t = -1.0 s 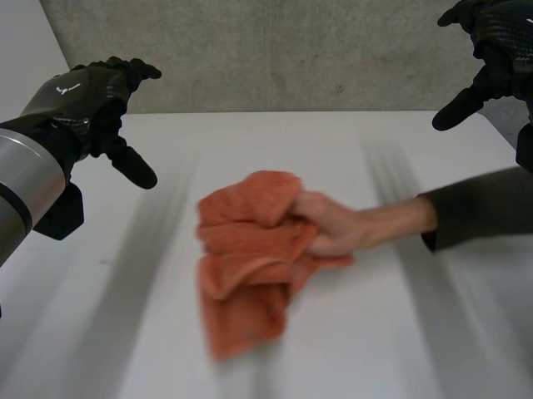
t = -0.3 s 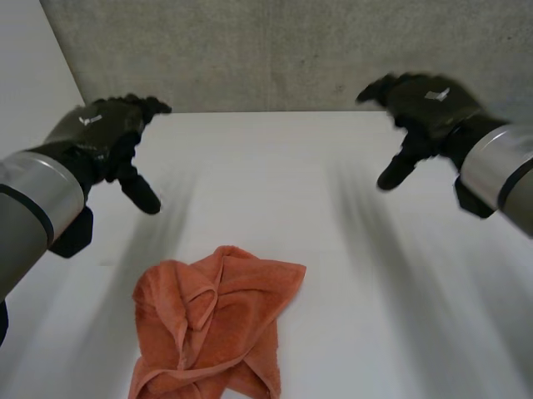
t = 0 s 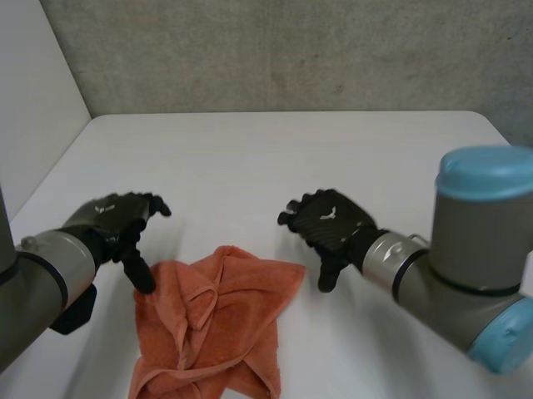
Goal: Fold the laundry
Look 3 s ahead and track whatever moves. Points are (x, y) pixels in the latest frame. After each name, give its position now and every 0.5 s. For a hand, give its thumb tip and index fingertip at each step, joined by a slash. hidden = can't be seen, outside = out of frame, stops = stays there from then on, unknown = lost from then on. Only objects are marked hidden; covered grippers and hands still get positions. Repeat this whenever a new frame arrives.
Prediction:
orange towel: (209, 326) (207, 326) (141, 170) (152, 155) (151, 151) (189, 154) (254, 208)
left robot hand: (148, 288)/(169, 214) (162, 284)/(167, 269) outside outside (108, 21)/(122, 10) (106, 29)/(120, 14) (155, 161)/(164, 144)
right robot hand: (324, 288)/(280, 221) (298, 295)/(263, 257) outside outside (236, 239)/(233, 172) (317, 139)/(313, 112) (375, 170)/(358, 148)

